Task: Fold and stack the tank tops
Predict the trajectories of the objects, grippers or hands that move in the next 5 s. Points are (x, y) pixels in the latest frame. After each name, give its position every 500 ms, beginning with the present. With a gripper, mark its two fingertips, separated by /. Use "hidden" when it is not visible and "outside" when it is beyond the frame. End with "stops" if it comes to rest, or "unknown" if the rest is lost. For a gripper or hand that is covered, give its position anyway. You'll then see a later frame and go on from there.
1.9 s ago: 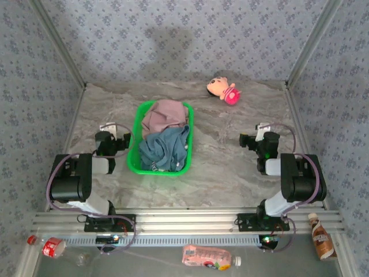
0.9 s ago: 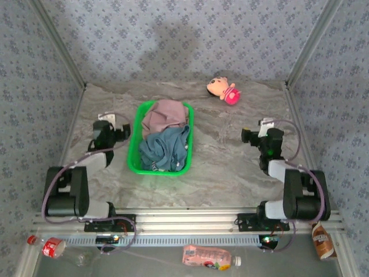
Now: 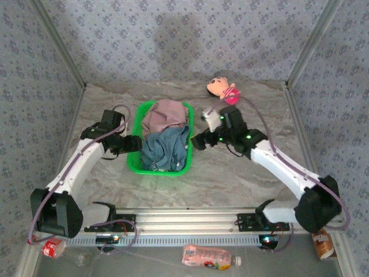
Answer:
green plastic basket: (161, 138) (164, 134) (163, 132) (150, 127) (137, 122) (120, 112) (107, 107) (100, 105) (97, 105) stops
blue tank top: (165, 149) (166, 147) (165, 145) (176, 130) (187, 115) (211, 131) (198, 140) (190, 146) (196, 151) stops
dusty pink garment: (165, 118) (170, 114) (169, 112) (153, 109) (137, 106) (117, 98) (106, 93) (101, 91) stops
striped garment: (167, 156) (168, 153) (166, 151) (157, 142) (147, 133) (131, 121) (118, 115) (110, 113) stops
robot's left gripper: (126, 149)/(139, 146) (132, 142)/(137, 142) (129, 142)/(135, 143) (130, 141)/(132, 141) (112, 138)/(114, 138) (91, 130)/(93, 129) (78, 123)/(81, 123) (63, 122)/(75, 123) (83, 115)/(102, 113) (144, 154)/(160, 154) (160, 161)/(171, 160)
robot's right gripper: (193, 138)/(208, 127) (168, 155)/(178, 137) (170, 149)/(176, 137) (171, 130)/(172, 129) (185, 94)/(187, 92) (214, 92)/(215, 90) (201, 117)/(202, 116) (201, 126)/(202, 125) (213, 136)/(216, 135) (218, 147)/(229, 145) (207, 168)/(217, 164)

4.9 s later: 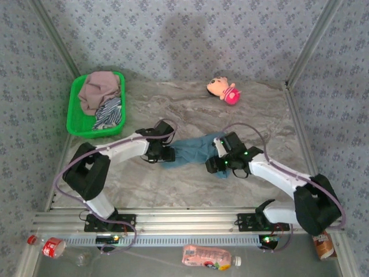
blue tank top: (199, 152) (197, 150) (211, 136) (215, 126) (193, 138) (175, 148) (178, 147) (181, 147) (191, 151) (204, 157) (204, 157)
robot's left gripper: (159, 160)/(171, 159) (166, 158)/(166, 158) (156, 128)/(156, 128) (161, 139)/(161, 139) (146, 150)/(146, 150) (132, 153)/(142, 150) (159, 176)/(172, 175) (173, 178)/(173, 178) (215, 175)/(215, 175) (216, 173)/(227, 177) (176, 182)/(187, 183)
robot's right gripper: (208, 166)/(219, 163) (215, 158)/(215, 158) (247, 120)/(248, 119) (255, 93)/(256, 93) (210, 123)/(215, 121) (210, 145)/(220, 142) (206, 158)/(211, 156) (214, 143)/(215, 143) (214, 103)/(214, 103) (205, 110)/(212, 108) (225, 151)/(236, 151)

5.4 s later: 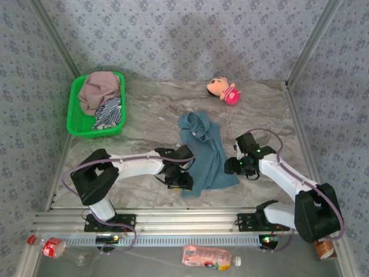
blue tank top: (204, 157) (204, 157) (204, 156) (204, 155) (205, 155) (206, 154) (208, 154) (208, 144) (208, 127) (199, 107) (182, 97)
robot's left gripper: (180, 189)/(189, 189) (183, 192)/(185, 192) (182, 186)/(184, 187) (176, 183)/(178, 183) (168, 178)/(171, 178) (169, 179)/(173, 179) (169, 179)/(174, 179) (166, 171)/(168, 171) (151, 122)/(153, 122) (128, 89)/(131, 89) (118, 58)/(121, 58)
robot's right gripper: (227, 170)/(239, 171) (228, 176)/(238, 176) (226, 179)/(232, 178) (230, 178)/(230, 178) (237, 173)/(237, 173) (243, 167)/(243, 167) (246, 168)/(246, 168) (244, 163)/(245, 163) (250, 103)/(250, 103) (252, 66)/(252, 66) (227, 52)/(228, 52)

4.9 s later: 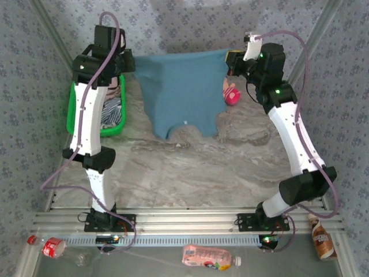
blue tank top: (182, 91) (182, 113) (188, 130) (194, 144) (193, 143) (186, 134) (172, 98) (169, 93) (174, 132) (179, 156) (180, 161)
robot's left gripper: (123, 60)/(125, 59) (126, 113)/(128, 112) (140, 177)/(145, 176) (155, 174)/(164, 173) (160, 175)/(160, 175) (140, 129)/(140, 129) (118, 61)/(118, 61) (117, 67)/(117, 67) (134, 174)/(134, 174) (138, 193)/(138, 193) (133, 201)/(139, 198)
robot's right gripper: (229, 53)/(229, 53) (225, 104)/(226, 104) (227, 171)/(228, 171) (230, 172)/(230, 172) (231, 171)/(231, 171) (231, 131)/(231, 131) (212, 56)/(212, 56) (210, 65)/(210, 65) (222, 164)/(222, 164) (226, 180)/(226, 180) (228, 189)/(233, 188)

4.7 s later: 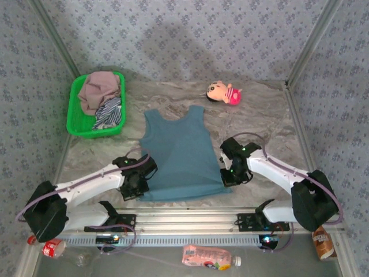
blue tank top: (180, 158) (179, 163) (184, 162) (189, 161) (191, 159) (189, 158) (191, 157) (193, 155) stops
robot's left gripper: (137, 195)/(137, 195) (131, 201)/(140, 197) (146, 162)/(157, 159) (155, 174)/(165, 172) (176, 172)/(187, 169) (159, 139)/(169, 138) (154, 151)/(165, 150) (153, 159)/(164, 157) (152, 166)/(164, 163) (161, 186)/(173, 181) (164, 185)/(173, 179)
robot's right gripper: (227, 185)/(228, 185) (228, 189)/(235, 187) (205, 168)/(214, 166) (208, 160)/(217, 158) (214, 140)/(223, 137) (221, 156)/(233, 157) (227, 145)/(239, 148) (224, 131)/(236, 132) (233, 152)/(246, 157) (239, 184)/(248, 194) (235, 187)/(241, 196)

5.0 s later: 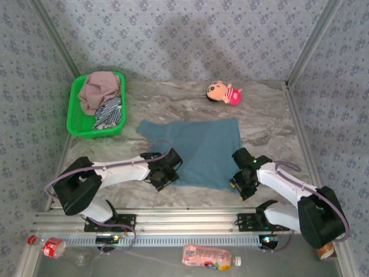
robot's left gripper: (164, 185)/(173, 179) (167, 180)/(170, 179) (168, 184)/(173, 181) (169, 188)/(179, 182) (174, 183)/(176, 182) (172, 180)/(173, 180) (172, 168)/(172, 168) (174, 163)/(174, 163) (173, 159)/(173, 159) (168, 157)/(175, 154) (138, 182)/(148, 177)
robot's right gripper: (235, 187)/(241, 196) (240, 194)/(241, 195) (240, 189)/(240, 190) (240, 190)/(240, 191) (239, 190)/(240, 191) (241, 188)/(241, 189) (241, 178)/(242, 179) (241, 168)/(242, 169) (243, 158)/(245, 163) (248, 150)/(253, 157) (225, 156)/(233, 161)

